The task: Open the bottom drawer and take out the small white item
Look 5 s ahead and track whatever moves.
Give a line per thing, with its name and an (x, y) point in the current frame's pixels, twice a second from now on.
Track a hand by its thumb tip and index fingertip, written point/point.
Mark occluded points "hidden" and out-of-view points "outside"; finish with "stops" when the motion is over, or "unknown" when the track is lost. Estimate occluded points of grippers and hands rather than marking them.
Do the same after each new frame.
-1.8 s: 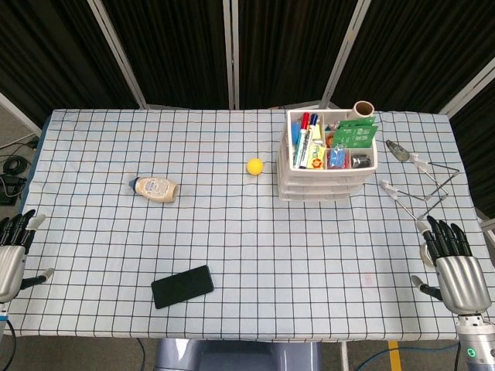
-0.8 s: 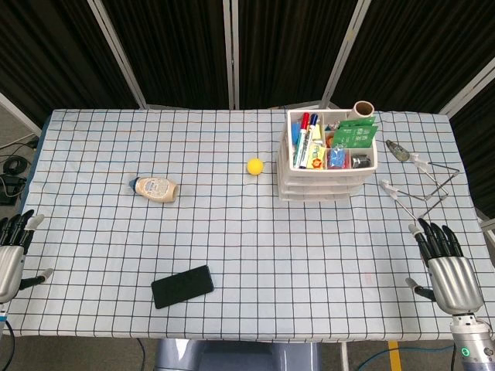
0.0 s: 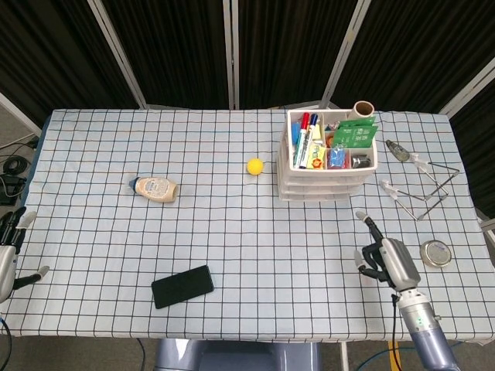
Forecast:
right robot hand: (357, 252)/(357, 213) (313, 243)/(312, 212) (306, 233)/(306, 206) (305, 228)/(305, 206) (304, 224)/(306, 203) (304, 220)/(310, 200) (304, 218)/(310, 199) (304, 215)/(306, 199) (304, 214)/(307, 198) (300, 215)/(302, 199) (300, 218)/(298, 203)

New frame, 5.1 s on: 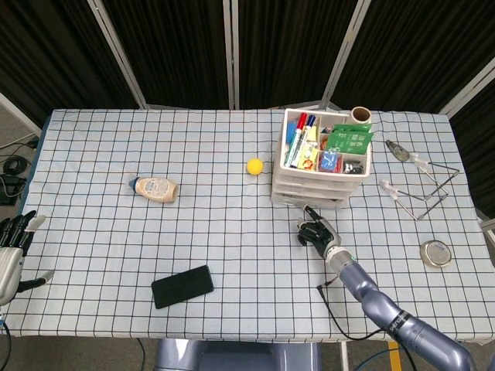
clear plastic drawer: (309, 188) (306, 192) (306, 192) (306, 192) (306, 192) (306, 192) (306, 192) (305, 204) (305, 214) (305, 223) (304, 223)
small white box: hidden hidden hidden hidden hidden hidden hidden (304, 213) (304, 219) (306, 226) (304, 227)
right robot hand: (300, 219)/(298, 204) (296, 226)/(292, 210) (292, 236)/(291, 210) (304, 245)/(302, 203) (314, 237)/(313, 204) (315, 235)/(316, 202) (316, 234)/(316, 203) (314, 238)/(311, 217) (315, 244)/(309, 227) (317, 251)/(311, 234) (313, 253)/(307, 231)

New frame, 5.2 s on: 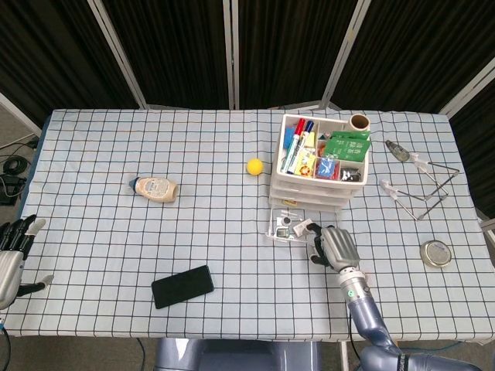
left robot hand: (53, 276)/(45, 220) (50, 274)/(40, 218) (51, 273)/(40, 217) (51, 271)/(41, 216) (51, 269)/(40, 214) (48, 268)/(35, 213) (47, 268)/(35, 213) (48, 268)/(36, 213) stops
right robot hand: (312, 254)/(306, 230) (305, 254)/(303, 220) (312, 242)/(303, 210) (311, 240)/(297, 212) (308, 238)/(291, 214) (306, 236)/(288, 215) (305, 237)/(288, 219) (305, 237)/(289, 221) (305, 237)/(291, 223) (305, 237)/(294, 224) (306, 236)/(297, 225)

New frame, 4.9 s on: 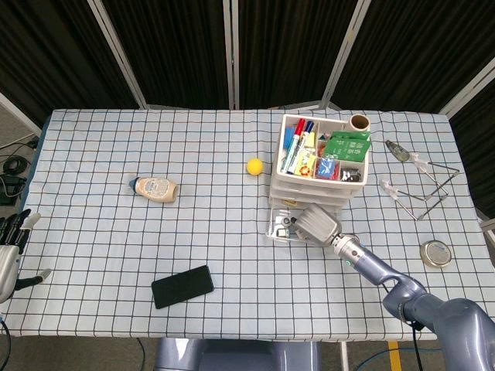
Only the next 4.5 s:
small white box: (306, 230) (307, 230) (309, 229) (314, 225) (340, 216) (383, 215) (398, 224) (395, 239) stops
left robot hand: (50, 270)/(39, 214) (50, 270)/(39, 214) (49, 271)/(38, 215) (48, 272)/(36, 216) (48, 276)/(36, 219) (49, 279)/(38, 223) (50, 280)/(40, 224) (49, 281)/(39, 224) (49, 281)/(39, 224) (46, 277)/(35, 223)
right robot hand: (306, 237)/(296, 225) (308, 236)/(298, 225) (310, 234)/(299, 223) (315, 230)/(306, 218) (341, 221)/(333, 208) (385, 221)/(378, 206) (402, 231)/(395, 214) (405, 243)/(398, 223) (398, 238)/(396, 203) (403, 250)/(416, 199)

